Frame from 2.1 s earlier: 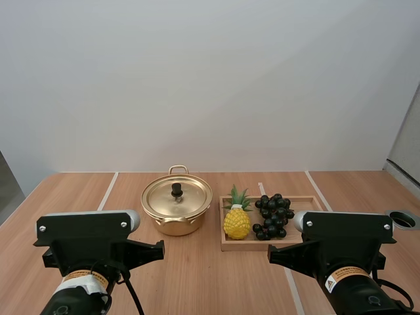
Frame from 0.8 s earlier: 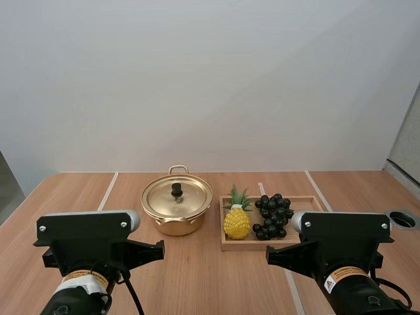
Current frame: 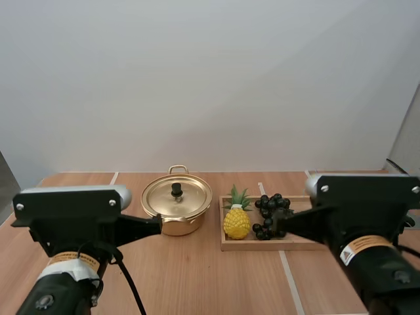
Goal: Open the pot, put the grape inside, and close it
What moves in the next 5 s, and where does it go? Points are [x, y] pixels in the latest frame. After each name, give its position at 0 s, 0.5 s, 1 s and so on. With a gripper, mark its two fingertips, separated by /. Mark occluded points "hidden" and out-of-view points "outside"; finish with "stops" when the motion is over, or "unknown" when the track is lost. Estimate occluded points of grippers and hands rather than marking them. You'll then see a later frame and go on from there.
robot's left gripper: [115, 195]/[115, 195] [81, 119]/[81, 119] [68, 89]/[68, 89] outside outside outside/[100, 18] [119, 100]/[150, 121] [149, 145]/[166, 166] [167, 161]/[176, 183] [174, 168]/[182, 187] [176, 178]/[185, 196]
robot's right gripper: [317, 196]/[317, 196] [361, 103]/[361, 103] [368, 77]/[368, 77] [344, 14]/[344, 14] outside [317, 6]/[373, 3] [290, 65]/[337, 56] [286, 83]/[332, 74] [286, 92]/[331, 81] stops

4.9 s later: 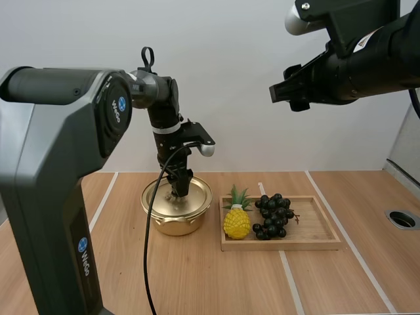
gold pot lid with black knob: [177, 196] [176, 195] [169, 157] [154, 62] hidden hidden hidden hidden hidden hidden hidden
robot's left gripper: [176, 176]/[184, 194] [178, 181]/[184, 194] [177, 179]/[180, 186] [163, 62]/[172, 71] outside outside outside stops
robot's right gripper: [286, 93]/[331, 81] [286, 93]/[331, 82] [286, 94]/[331, 82] [286, 94]/[331, 82] [283, 109]/[326, 98] [277, 147]/[315, 142] [274, 172]/[307, 177] [266, 184]/[296, 192] [266, 192]/[295, 200] [259, 194]/[287, 199] [264, 199]/[292, 202]

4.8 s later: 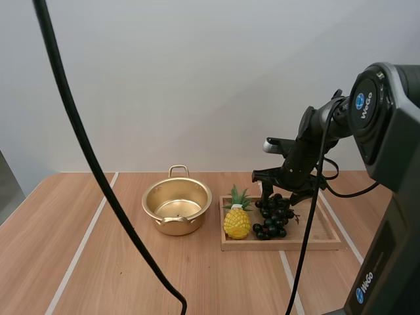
bunch of dark grapes: [273, 217] [273, 217] [272, 217] [270, 196] [269, 174] [259, 141] [244, 100] [197, 138] [171, 169] [177, 187] [180, 198]
robot's right gripper: [264, 199]/[292, 202] [265, 201]/[293, 205] [260, 211]/[287, 213] [262, 213]/[282, 214] [266, 182]/[281, 183] [273, 118]/[285, 118] [240, 82]/[251, 81] [171, 118]/[181, 116] [166, 163]/[174, 159] [171, 175]/[179, 172] [179, 195]/[186, 191]

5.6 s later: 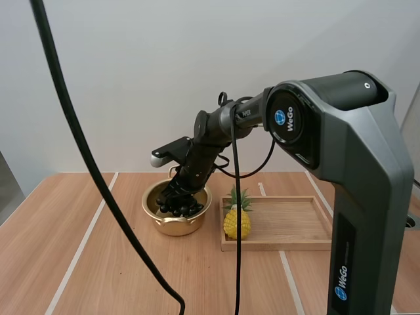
robot's right gripper: [178, 205]/[185, 201] [179, 207]/[186, 202] [170, 215]/[190, 203] [167, 200]/[189, 187] [161, 142]/[188, 129] [180, 76]/[216, 65] [225, 63]/[265, 45] [269, 33]/[270, 33] [291, 77]/[291, 77] [296, 100]/[296, 100] [293, 100]/[293, 100]

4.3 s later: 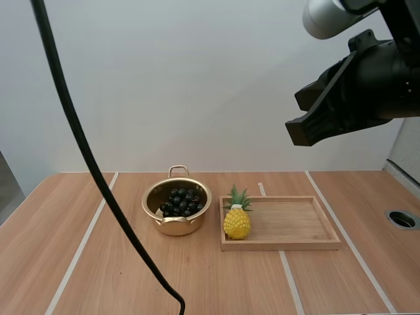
gold pot lid with black knob: hidden hidden hidden [134, 57] [152, 136] [169, 169] [176, 182] [176, 191] [176, 195] stops
robot's left gripper: outside outside outside [127, 36]/[140, 41] [152, 132]/[161, 137] [165, 158]/[172, 162] [180, 168]/[186, 174] [178, 182]/[183, 188] [178, 184]/[183, 190] [180, 189]/[185, 195] [180, 188]/[185, 195]
robot's right gripper: [300, 98]/[300, 98] [294, 100]/[294, 100] [293, 100]/[293, 100] [293, 100]/[293, 100] [293, 100]/[293, 100] [288, 101]/[288, 101] stops

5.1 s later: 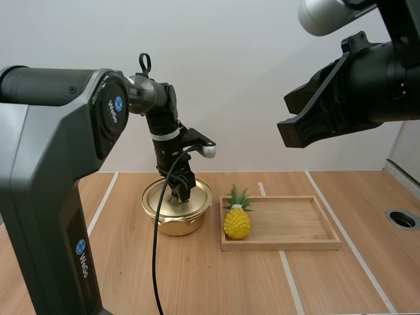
robot's left gripper: [178, 187]/[187, 198] [176, 172]/[190, 188] [159, 66]/[182, 89] outside/[154, 1] outside outside [4, 35]/[5, 35] [83, 125]/[84, 125] [118, 204]/[118, 204] [121, 222]/[122, 222] [120, 226]/[121, 226]
robot's right gripper: [288, 101]/[288, 101] [288, 101]/[288, 101] [288, 101]/[288, 101] [288, 101]/[288, 101] [317, 97]/[317, 97] [412, 0]/[412, 0] outside [350, 122]/[350, 122] [312, 211]/[312, 211] [307, 232]/[307, 232] [308, 233]/[308, 233]

